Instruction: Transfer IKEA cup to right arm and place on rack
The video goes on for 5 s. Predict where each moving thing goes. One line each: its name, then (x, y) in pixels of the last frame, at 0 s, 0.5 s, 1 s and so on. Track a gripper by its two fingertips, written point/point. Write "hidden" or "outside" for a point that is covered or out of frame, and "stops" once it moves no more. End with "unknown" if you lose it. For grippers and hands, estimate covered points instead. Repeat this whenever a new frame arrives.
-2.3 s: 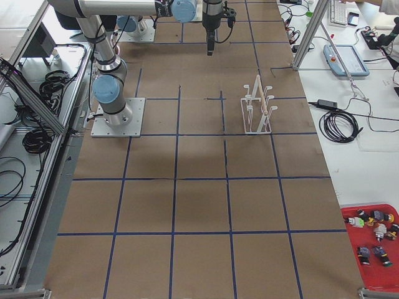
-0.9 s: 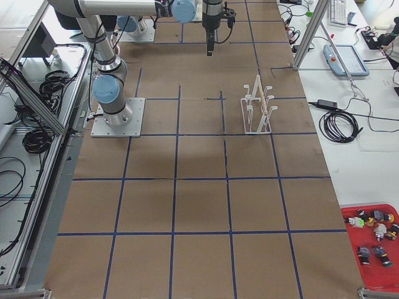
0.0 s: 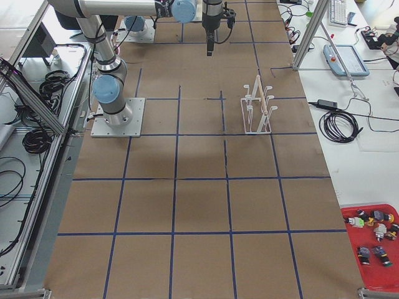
robot's left gripper: outside outside outside (209, 4)/(209, 11) (209, 9)/(209, 16) (208, 11)/(208, 17) (208, 13)/(208, 17) (207, 14)/(207, 14) (213, 2)/(213, 2) outside outside
robot's right gripper: (209, 43)/(209, 56) (209, 43)/(209, 56) (209, 43)/(209, 56) (208, 43)/(209, 56) (208, 44)/(209, 56) (208, 44)/(208, 56) (208, 44)/(209, 56) (209, 44)/(209, 56) (209, 43)/(209, 56) (219, 38)/(219, 52) (228, 34)/(228, 50)

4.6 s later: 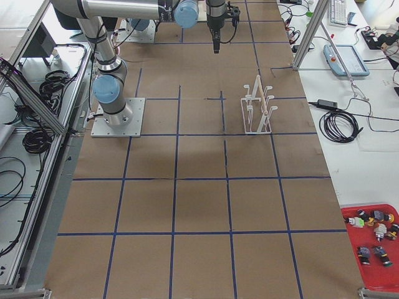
white cup: hidden hidden (241, 0) (241, 4) (241, 10) (241, 16) stops
robot's left gripper: outside outside outside (240, 6)/(240, 6) (239, 20)/(239, 20) (237, 23)/(237, 24) stops
robot's right gripper: (220, 37)/(221, 52) (229, 33)/(228, 50) (231, 29)/(226, 46) (229, 21)/(222, 38) (232, 18)/(225, 35) (233, 20)/(226, 37) (234, 21)/(227, 38) (238, 16)/(231, 33) (243, 15)/(236, 31) (246, 15)/(239, 30) (248, 16)/(241, 32)

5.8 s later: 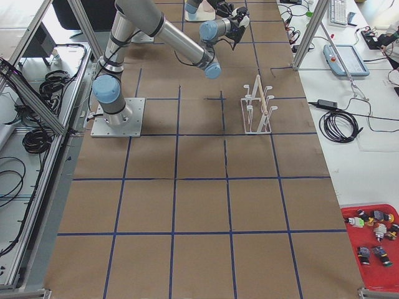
white cup: (241, 18) (241, 18) (241, 18) (241, 18) (241, 18) (241, 18) (248, 24) (257, 30) (265, 39) (272, 49) (275, 59)
robot's left gripper: (236, 21)/(236, 21) (236, 21)/(236, 21) (236, 21)/(236, 21) (236, 21)/(236, 21) (240, 19)/(236, 21) (242, 11)/(233, 16) (238, 2)/(231, 6) outside outside outside outside
robot's right gripper: (248, 15)/(241, 30) (248, 14)/(241, 29) (248, 14)/(241, 28) (248, 16)/(243, 27) (249, 16)/(243, 27) (249, 16)/(243, 27) (253, 17)/(248, 28) (262, 23)/(258, 36) (268, 31)/(268, 45) (275, 45)/(278, 57) (283, 53)/(287, 64)

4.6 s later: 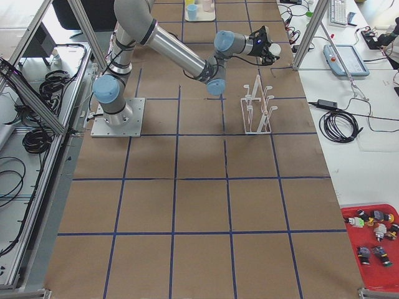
white cup: (273, 50) (275, 60) (277, 69) (277, 74) (276, 78) (274, 83) (270, 90) (269, 94) stops
robot's left gripper: outside outside outside outside outside outside outside/(191, 0) (190, 1)/(191, 7) (191, 7)/(191, 13) (191, 10)/(192, 16) (191, 12)/(191, 17)
robot's right gripper: (276, 46)/(279, 58) (283, 54)/(288, 65) (283, 62)/(287, 73) (282, 68)/(286, 79) (281, 72)/(284, 83) (278, 75)/(281, 86) (276, 76)/(279, 88) (275, 73)/(279, 88) (277, 61)/(282, 77) (273, 38)/(280, 52) (267, 27)/(274, 41)

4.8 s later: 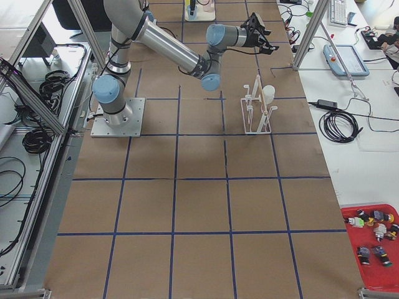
light blue cup: (192, 12) (193, 11) (194, 10) hidden hidden hidden hidden hidden (247, 11) (247, 13) (246, 15)
robot's left gripper: (191, 11)/(192, 17) (191, 15)/(191, 17) (195, 10)/(195, 10) outside outside outside outside outside (243, 13)/(243, 13) (240, 21)/(240, 21) (241, 21)/(240, 21)
robot's right gripper: (268, 30)/(276, 44) (264, 19)/(271, 35) (263, 15)/(265, 34) (254, 15)/(253, 34) (249, 14)/(245, 32) (248, 11)/(243, 28) (248, 16)/(242, 32) (249, 19)/(242, 34) (250, 22)/(243, 37) (252, 24)/(245, 39) (253, 25)/(246, 40)

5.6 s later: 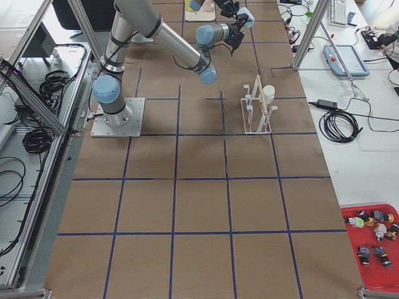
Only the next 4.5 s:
robot's left gripper: (240, 21)/(240, 21) (240, 21)/(240, 21) (240, 21)/(240, 21) (240, 21)/(240, 21) (240, 21)/(240, 22) (240, 22)/(239, 22) (240, 21)/(239, 22) (240, 21)/(240, 21) (244, 17)/(236, 21) (239, 5)/(230, 10)
robot's right gripper: (250, 21)/(243, 36) (248, 17)/(241, 31) (248, 15)/(241, 30) (250, 14)/(242, 28) (250, 15)/(242, 30) (250, 16)/(243, 29) (250, 16)/(245, 26) stops

